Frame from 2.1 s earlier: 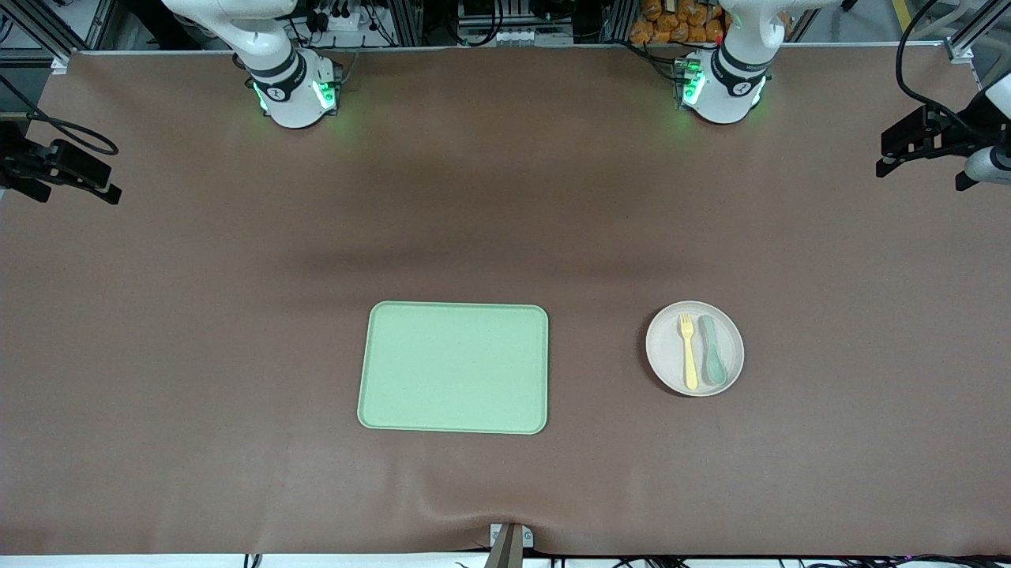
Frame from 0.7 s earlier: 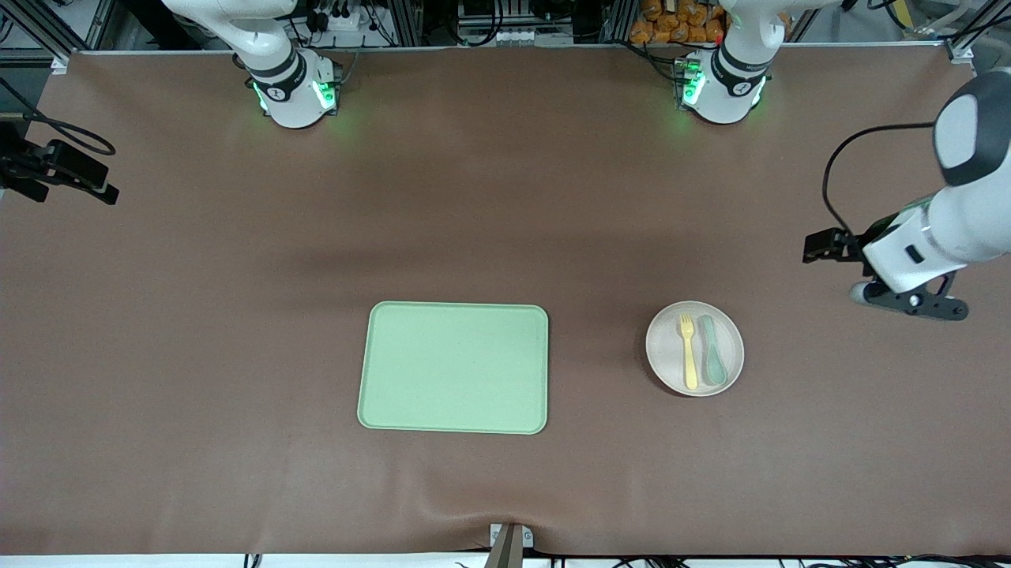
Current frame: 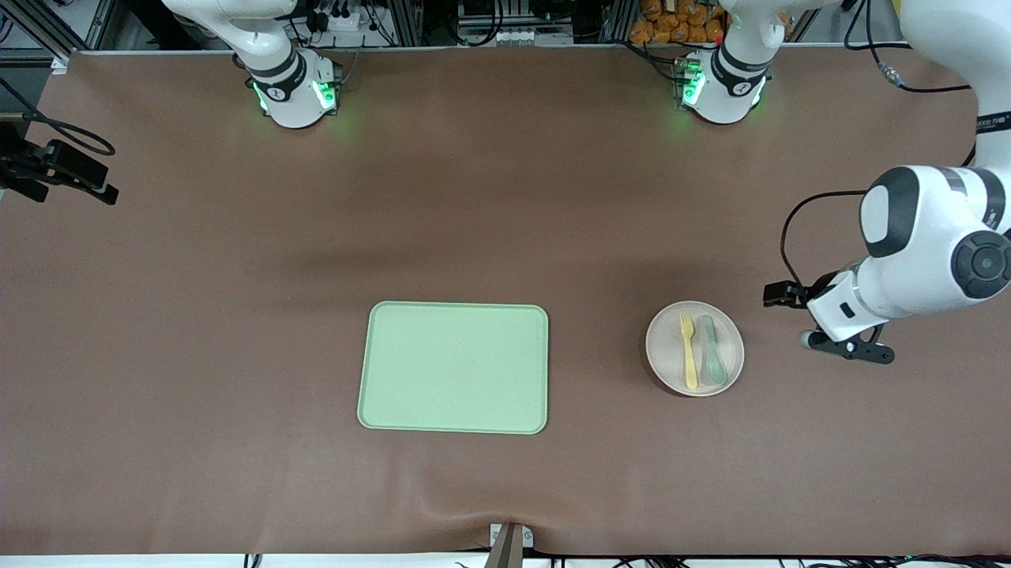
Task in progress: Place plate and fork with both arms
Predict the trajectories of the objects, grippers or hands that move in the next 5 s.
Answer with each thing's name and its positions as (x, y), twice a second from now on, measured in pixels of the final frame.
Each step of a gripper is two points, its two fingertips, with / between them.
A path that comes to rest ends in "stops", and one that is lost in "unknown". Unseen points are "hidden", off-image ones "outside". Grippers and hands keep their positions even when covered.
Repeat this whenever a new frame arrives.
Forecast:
robot's left gripper: (767, 303)/(815, 313) (754, 321)/(799, 331) (737, 341)/(779, 350) (724, 342)/(764, 350) (722, 341)/(762, 350) (722, 341)/(761, 349) (725, 343)/(754, 348) (728, 343)/(749, 348) (733, 345)/(742, 347) (735, 348)/(738, 348) (743, 346)/(745, 346)

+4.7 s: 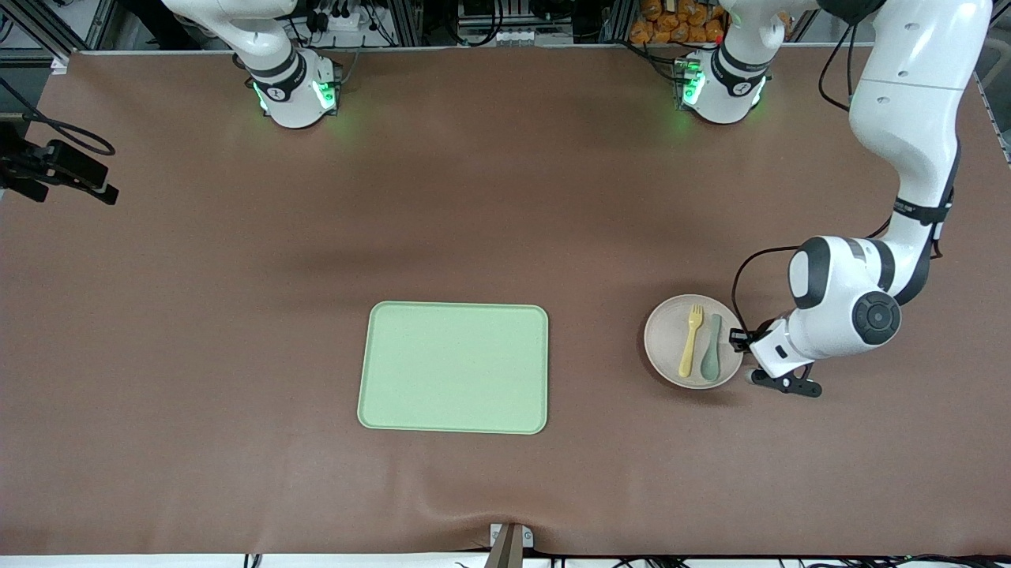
round beige plate: (693, 341) (682, 336) (633, 333) (553, 327) (493, 334) (475, 341) (472, 346) stops
yellow plastic fork: (690, 341) (674, 336) (624, 333) (545, 327) (486, 334) (468, 341) (466, 346) stops
green plastic spoon: (712, 349) (703, 344) (655, 339) (575, 332) (515, 338) (495, 345) (493, 349) stops
robot's left gripper: (737, 348)/(739, 349) (739, 343)/(741, 343) (690, 334)/(692, 334) (600, 323)/(602, 323) (535, 330)/(538, 330) (513, 336)/(515, 336) (517, 341)/(519, 341) (514, 347)/(516, 347) (495, 352)/(524, 354) (518, 345)/(564, 347) (625, 341)/(676, 339)
robot's right gripper: (47, 194)/(113, 197) (47, 194)/(113, 197) (47, 194)/(113, 197) (47, 194)/(113, 197) (48, 194)/(114, 197) (49, 195)/(115, 198) (60, 218)/(124, 221) (81, 243)/(141, 246) (122, 274)/(181, 274) (224, 332)/(278, 326) (347, 359)/(394, 354)

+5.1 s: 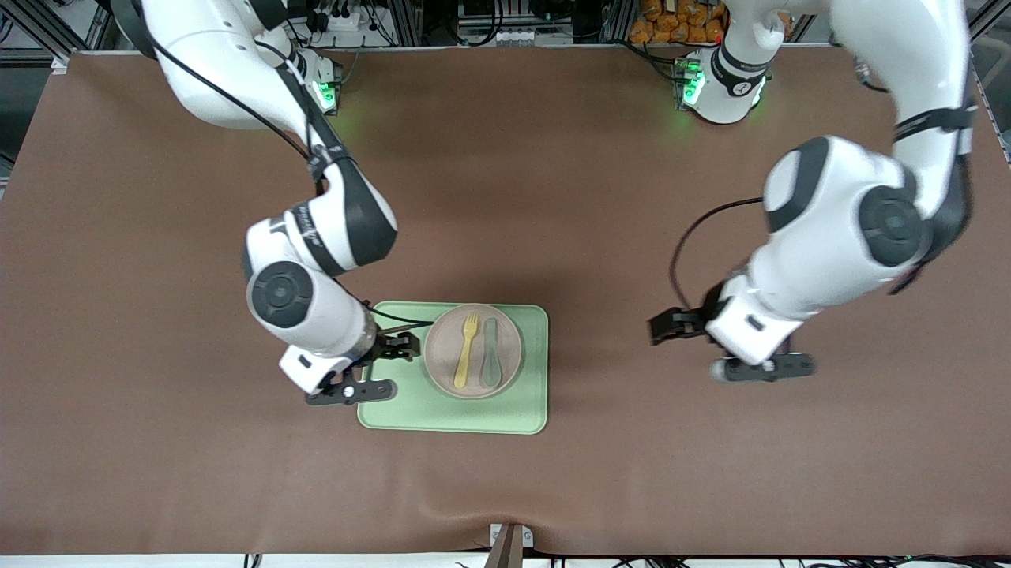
yellow plastic fork: (466, 350) (466, 350) (466, 350) (466, 350) (466, 350) (466, 350) (466, 350) (460, 354) (441, 364) (398, 383) (397, 380)
robot's left gripper: (653, 340)/(705, 337) (719, 321)/(774, 317) (744, 311)/(801, 306) (735, 306)/(792, 303) (768, 291)/(829, 295) (824, 255)/(889, 263) (821, 242)/(886, 250) (823, 239)/(888, 247) (821, 239)/(886, 247) (821, 239)/(886, 247) (853, 214)/(922, 220)
robot's right gripper: (360, 359)/(406, 354) (406, 352)/(442, 349) (432, 349)/(462, 348) (447, 339)/(473, 338) (449, 336)/(473, 336) (451, 334)/(474, 335) (456, 329)/(477, 331) (459, 333)/(472, 334) (440, 341)/(452, 343) (394, 361)/(407, 362) (387, 353)/(400, 354)

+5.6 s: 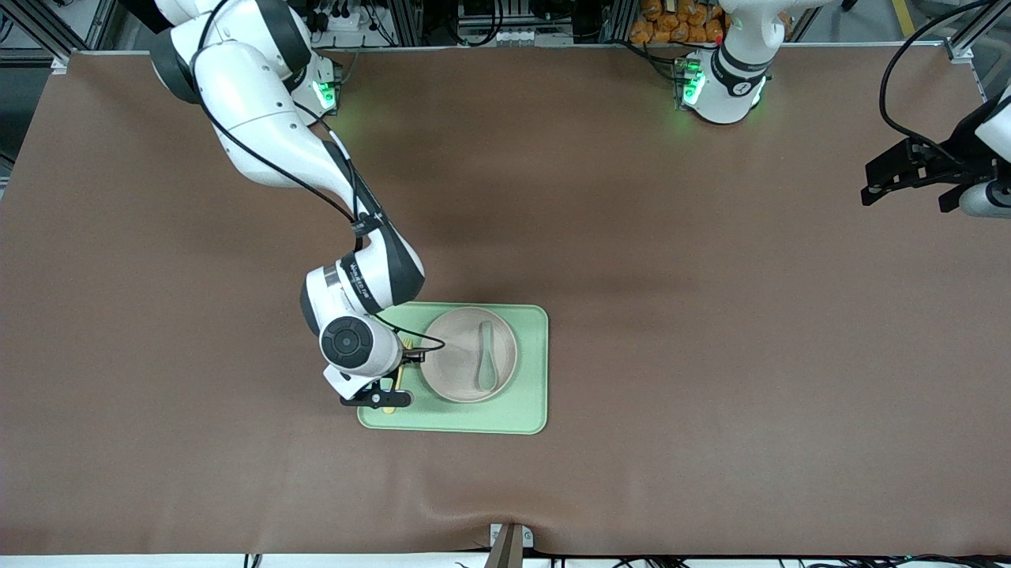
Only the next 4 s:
robot's left gripper: (866, 200)/(937, 205) (878, 183)/(950, 186) (877, 182)/(949, 185) (871, 190)/(940, 193) stops
robot's right gripper: (384, 353)/(406, 353) (328, 359)/(374, 364) (248, 350)/(300, 357) (170, 311)/(227, 320) (113, 230)/(176, 240) (119, 202)/(183, 212) (74, 196)/(141, 198) (66, 204)/(135, 203) (68, 205)/(138, 204)

